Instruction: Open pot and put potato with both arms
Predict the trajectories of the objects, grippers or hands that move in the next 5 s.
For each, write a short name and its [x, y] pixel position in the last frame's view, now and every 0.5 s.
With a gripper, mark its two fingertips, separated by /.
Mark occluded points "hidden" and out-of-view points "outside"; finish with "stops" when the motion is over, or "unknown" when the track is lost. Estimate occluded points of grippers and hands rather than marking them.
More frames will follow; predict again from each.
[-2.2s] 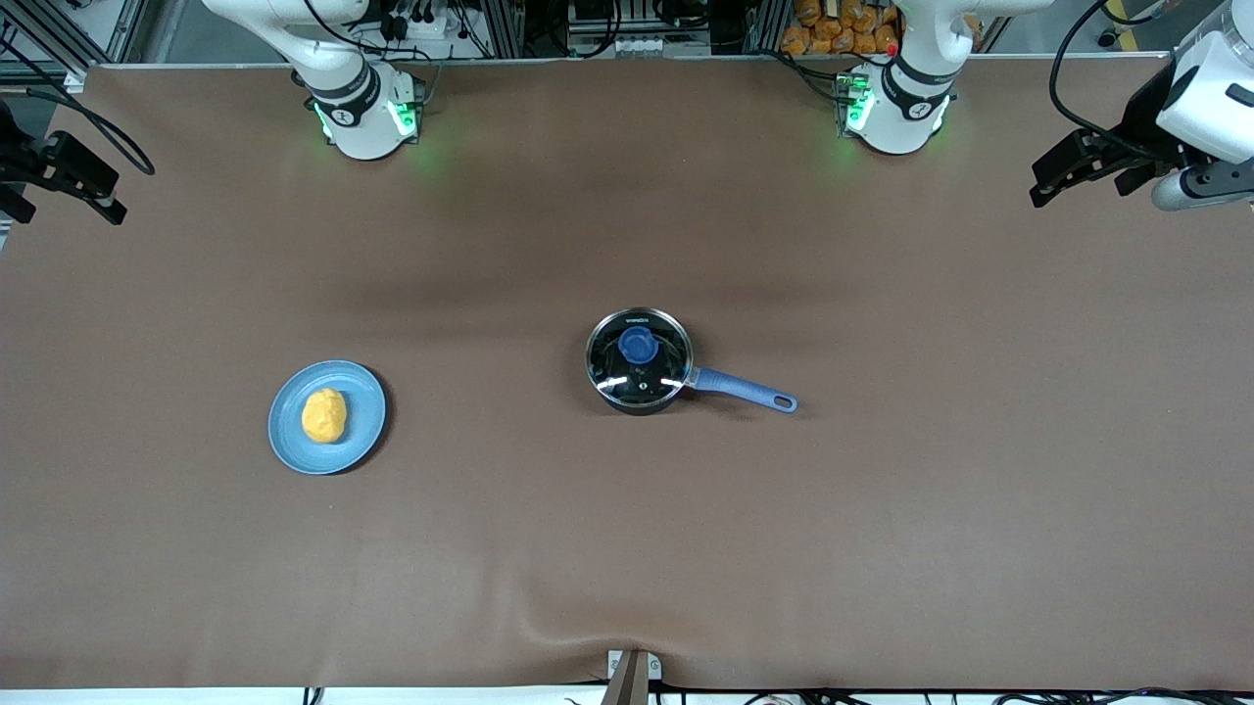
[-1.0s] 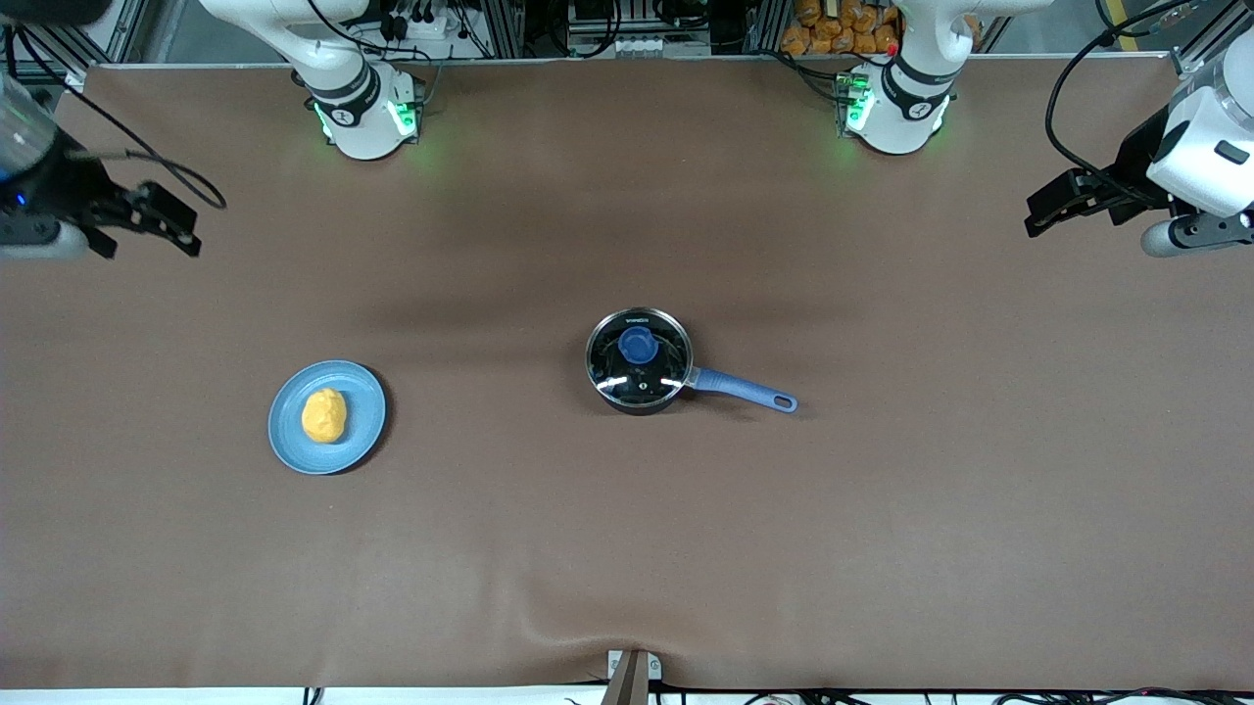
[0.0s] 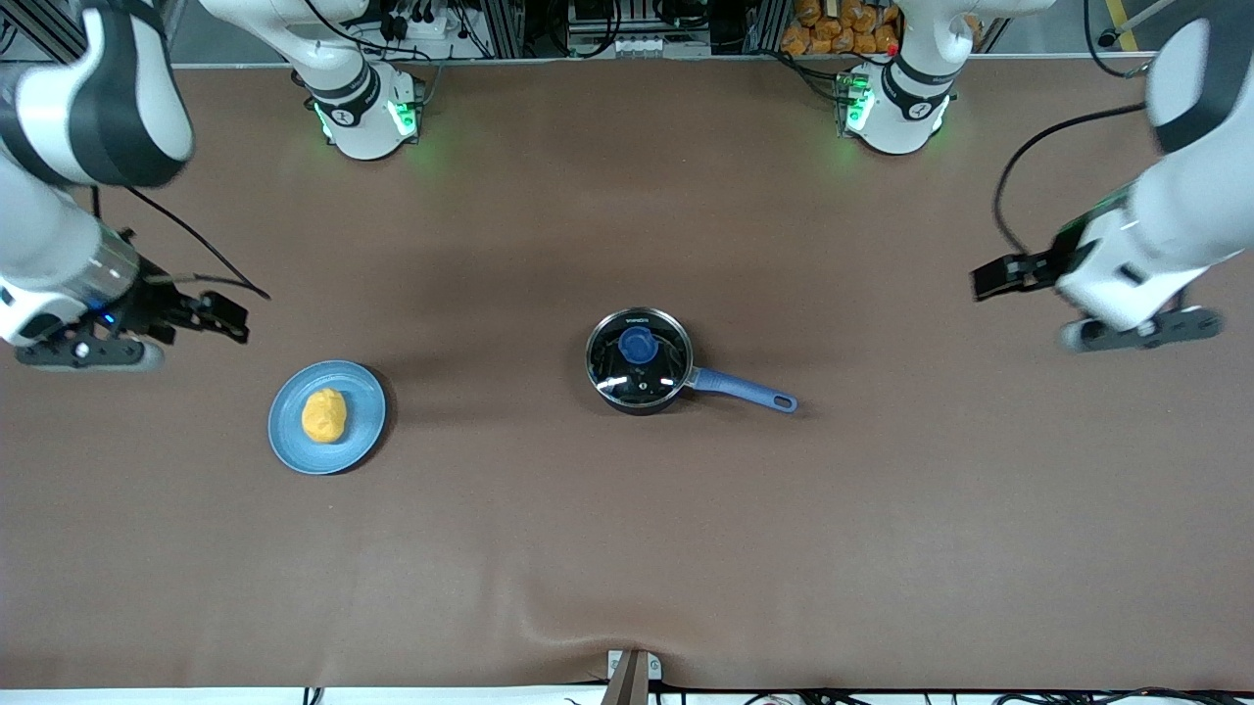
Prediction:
yellow potato: [323, 415] [323, 415] [323, 415] [323, 415] [335, 415] [356, 414] [378, 413] [413, 412] [433, 410] [448, 409] [481, 398]
robot's left gripper: [980, 294]/[1054, 285] [848, 329]/[919, 325] [757, 361]/[823, 358] [669, 353]/[730, 345] [649, 369]/[702, 344] [623, 361]/[670, 329] [616, 363]/[661, 331] [612, 367]/[657, 336] [610, 364]/[654, 334] [612, 364]/[654, 335] [622, 360]/[649, 340]
robot's right gripper: [174, 337]/[242, 337] [235, 382]/[293, 381] [275, 402]/[327, 403] [297, 414]/[345, 416] [310, 417]/[340, 419] [305, 421]/[337, 421] [352, 414]/[385, 416] [406, 410]/[438, 415] [434, 408]/[464, 414] [444, 407]/[475, 413] [452, 410]/[484, 415]

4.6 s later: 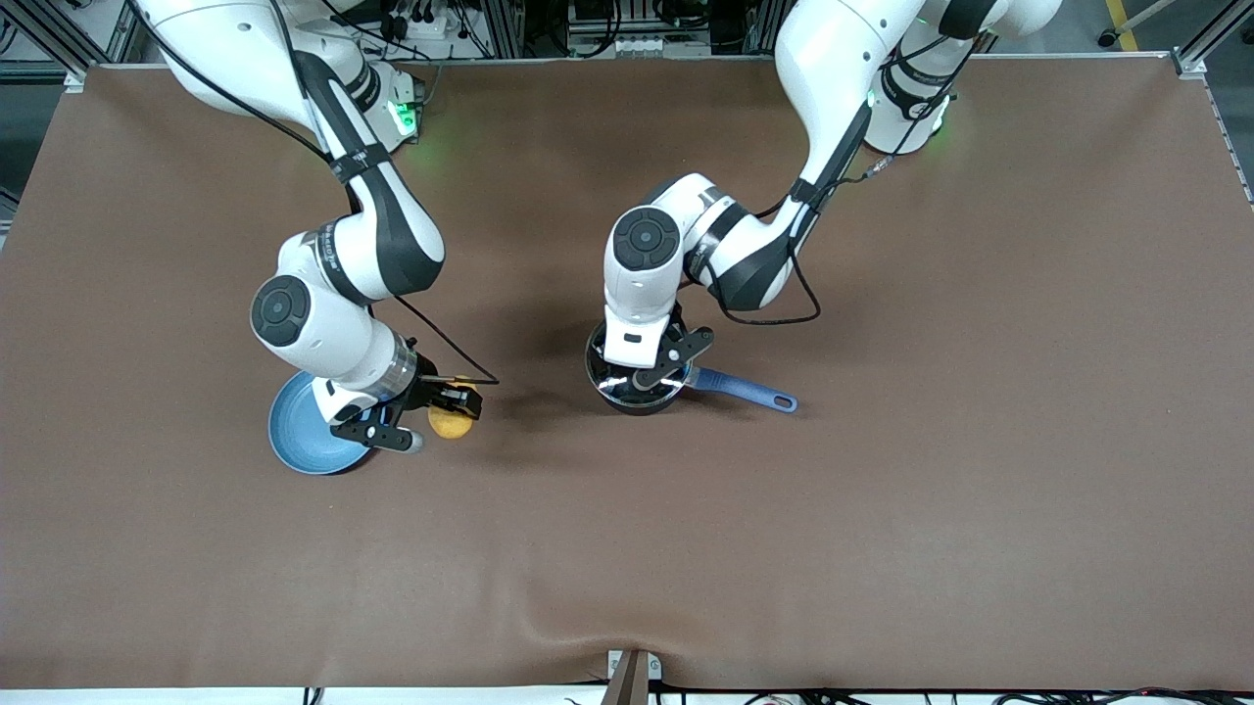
yellow potato: [451, 409] [486, 395] [521, 382] [578, 370] [626, 365] [633, 366] stops
glass lid with blue knob: [639, 356] [667, 353] [694, 350] [762, 352] [849, 359] [909, 366] [942, 366] [970, 367] [952, 371] [933, 376] [921, 383]
robot's left gripper: [612, 364]/[654, 336] [623, 359]/[651, 339] [654, 347]/[684, 324] [754, 347]/[788, 324] [848, 363]/[885, 342] [904, 371]/[943, 354] [949, 364]/[988, 350] [962, 368]/[999, 357] [941, 370]/[975, 360] [923, 371]/[954, 362] [915, 380]/[945, 373]
robot's right gripper: [444, 408]/[475, 413] [454, 409]/[486, 414] [491, 391]/[523, 396] [581, 354]/[615, 357] [612, 366]/[646, 366] [619, 370]/[651, 370] [621, 371]/[652, 371] [615, 375]/[664, 376] [606, 367]/[659, 370] [504, 356]/[566, 365] [324, 375]/[392, 389]

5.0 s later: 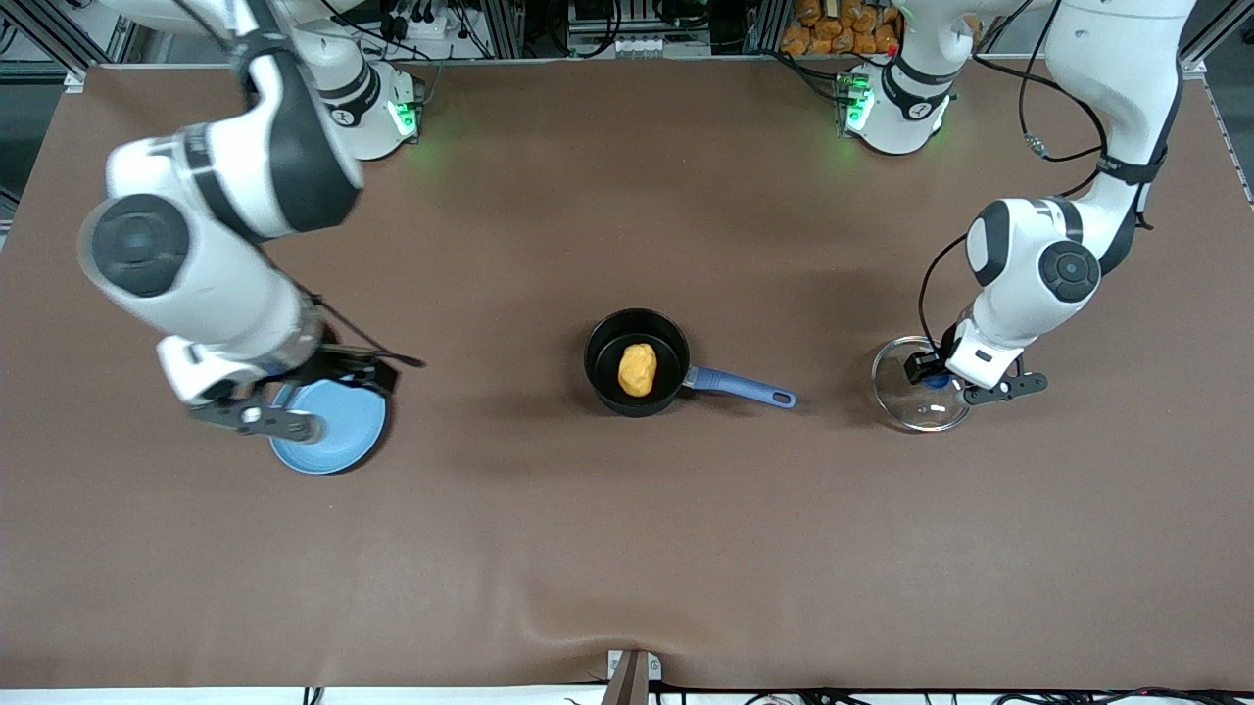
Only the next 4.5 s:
robot's left gripper: [914, 380]/[945, 373] [912, 389]/[948, 383] [947, 406]/[1003, 401] [1020, 351]/[1091, 346] [1078, 307]/[1156, 299] [1088, 268]/[1170, 262] [1078, 240]/[1158, 233] [1058, 224]/[1139, 219] [1045, 225]/[1125, 217] [1037, 220]/[1119, 215]
robot's right gripper: [316, 376]/[383, 389] [171, 376]/[242, 388] [110, 337]/[180, 346] [103, 288]/[174, 296] [79, 234]/[154, 242] [75, 224]/[150, 232] stops

